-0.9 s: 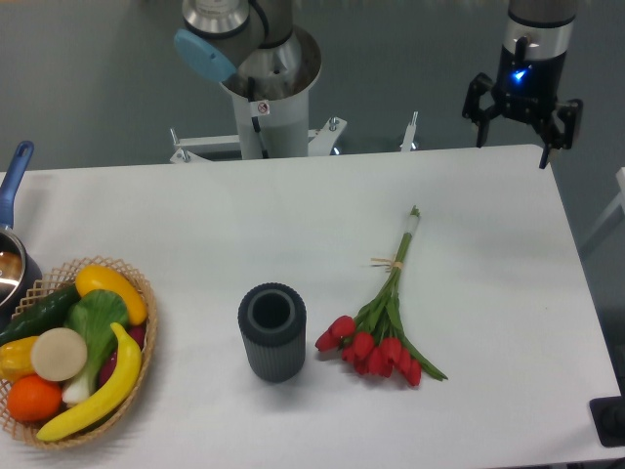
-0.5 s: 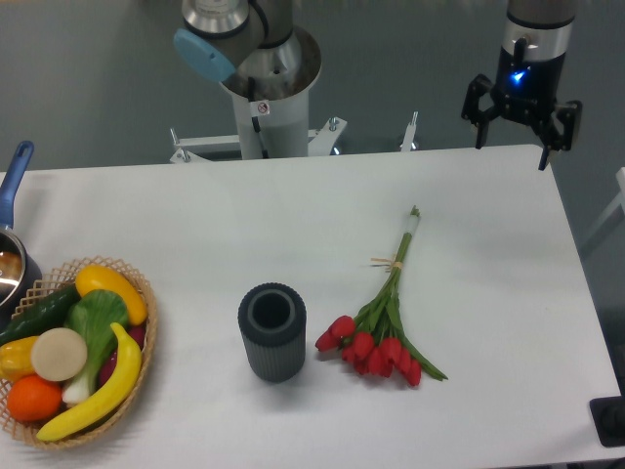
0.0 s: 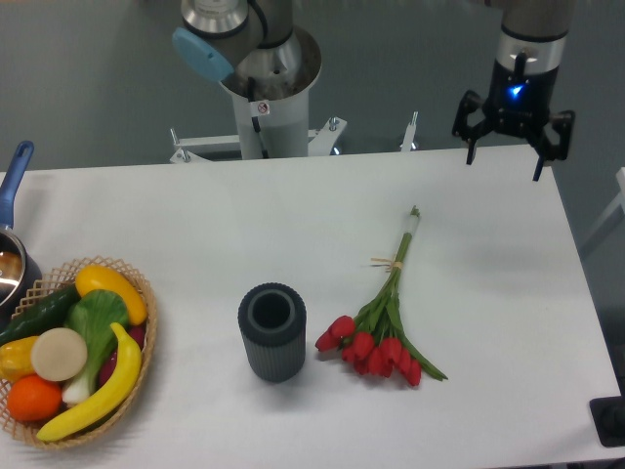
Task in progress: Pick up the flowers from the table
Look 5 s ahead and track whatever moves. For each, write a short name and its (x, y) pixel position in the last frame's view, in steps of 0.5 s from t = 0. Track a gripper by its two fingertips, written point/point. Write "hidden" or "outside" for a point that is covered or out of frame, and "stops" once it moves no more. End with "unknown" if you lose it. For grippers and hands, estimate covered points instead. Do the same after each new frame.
bunch of red tulips: (383, 320) (383, 320) (383, 320) (383, 320) (383, 320) (383, 320) (383, 320) (385, 321) (391, 321) (410, 315) (448, 299)
gripper: (536, 175)/(474, 162) (512, 213)/(450, 204) (478, 266)/(420, 254) (443, 293)/(391, 277) (425, 307)/(375, 289) (416, 311)/(368, 293) (410, 314)/(369, 297) (399, 314)/(374, 303) (397, 313)/(379, 305) (419, 305)/(399, 298) (468, 290)/(445, 284)

